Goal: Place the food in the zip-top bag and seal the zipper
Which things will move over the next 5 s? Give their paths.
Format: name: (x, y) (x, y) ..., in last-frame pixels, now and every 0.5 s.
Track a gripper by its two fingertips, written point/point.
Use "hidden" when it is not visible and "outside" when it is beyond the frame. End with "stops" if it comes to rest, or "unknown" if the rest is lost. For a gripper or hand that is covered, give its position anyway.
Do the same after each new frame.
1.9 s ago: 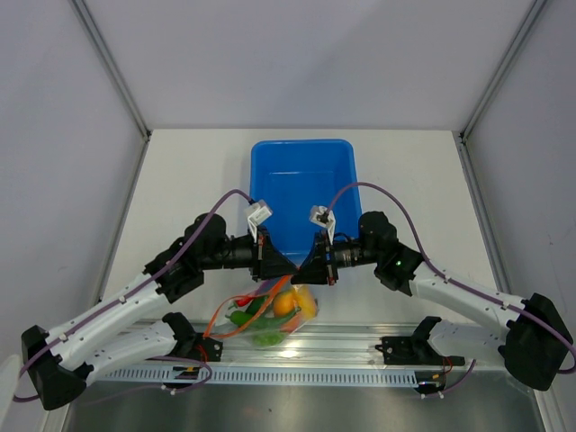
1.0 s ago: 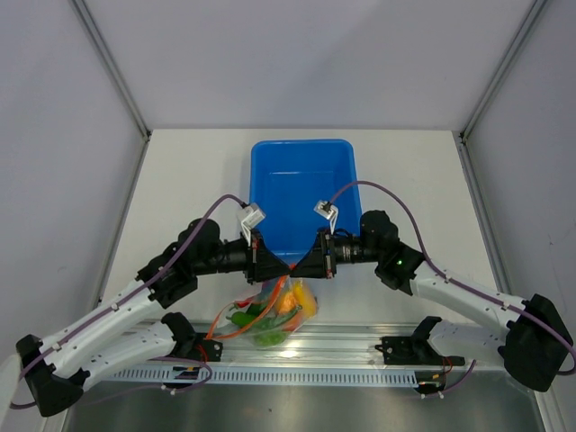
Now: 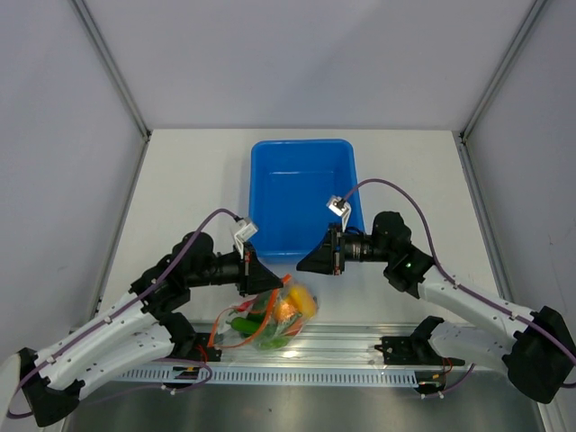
clear zip-top bag of food: (266, 315) (266, 315) (266, 315) (266, 316) (266, 314) (267, 306) (266, 304) (261, 303) stops
robot's left gripper: (282, 282)/(282, 282) (284, 282)/(284, 282) (284, 280)/(284, 280) (283, 280)/(283, 280) (280, 280)/(280, 280) (274, 279)/(274, 279) (263, 284)/(263, 284) (247, 291)/(247, 291) (247, 291)/(247, 291) (254, 292)/(254, 292) (256, 293)/(256, 293)
robot's right gripper: (296, 266)/(297, 266) (291, 274)/(292, 266) (289, 279)/(289, 273) (284, 279)/(284, 277) (282, 276)/(282, 276) (291, 261)/(291, 261) (297, 260)/(297, 260) (301, 255)/(301, 255) (295, 266)/(299, 255) (266, 271)/(266, 255) (263, 303)/(262, 292)

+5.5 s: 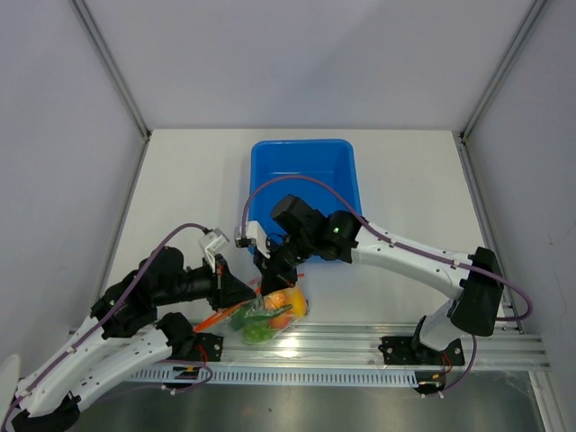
clear zip-top bag of food: (263, 310) (267, 302) (273, 299) (273, 299) (272, 299) (273, 298) (273, 297) (253, 285) (220, 268) (186, 250) (181, 235)
robot's left gripper: (255, 293)/(255, 293) (250, 286)/(250, 286) (235, 288)/(236, 288) (226, 289)/(227, 289) (217, 289)/(218, 289) (208, 286)/(225, 292) (194, 277)/(216, 283) (185, 264)/(201, 274) (160, 251)/(177, 261) (150, 239)/(178, 235) (149, 233)/(180, 231)
robot's right gripper: (262, 292)/(262, 292) (273, 279)/(273, 279) (282, 278)/(282, 278) (287, 279)/(287, 279) (289, 280)/(289, 280) (288, 290)/(288, 290) (284, 282)/(284, 282) (246, 270)/(246, 270) (186, 255)/(186, 255) (180, 228)/(180, 228) (187, 210)/(187, 210)

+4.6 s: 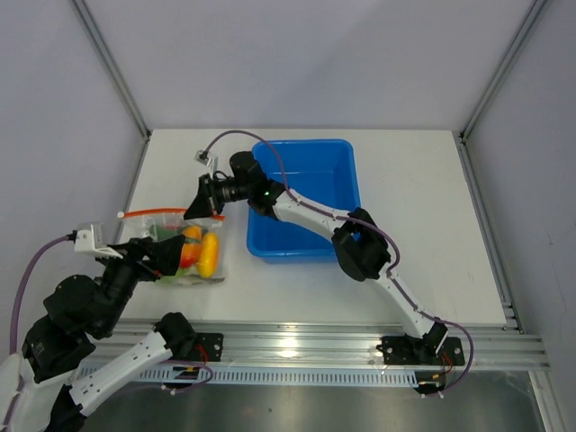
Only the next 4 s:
clear zip-top bag of food: (178, 246) (181, 234) (182, 230) (183, 224) (184, 218) stops
robot's left gripper: (151, 236)/(180, 234) (149, 233)/(180, 231) (152, 236)/(182, 233) (149, 243)/(179, 239) (151, 247)/(180, 243) (184, 253)/(213, 249) (225, 250)/(245, 249) (247, 265)/(262, 265) (256, 258)/(261, 260)
robot's right gripper: (184, 219)/(184, 219) (189, 211)/(189, 211) (195, 208)/(195, 208) (193, 201)/(214, 190) (203, 169)/(227, 157) (228, 194)/(255, 179) (300, 249)/(322, 228) (326, 292)/(334, 271) (328, 286)/(339, 274)

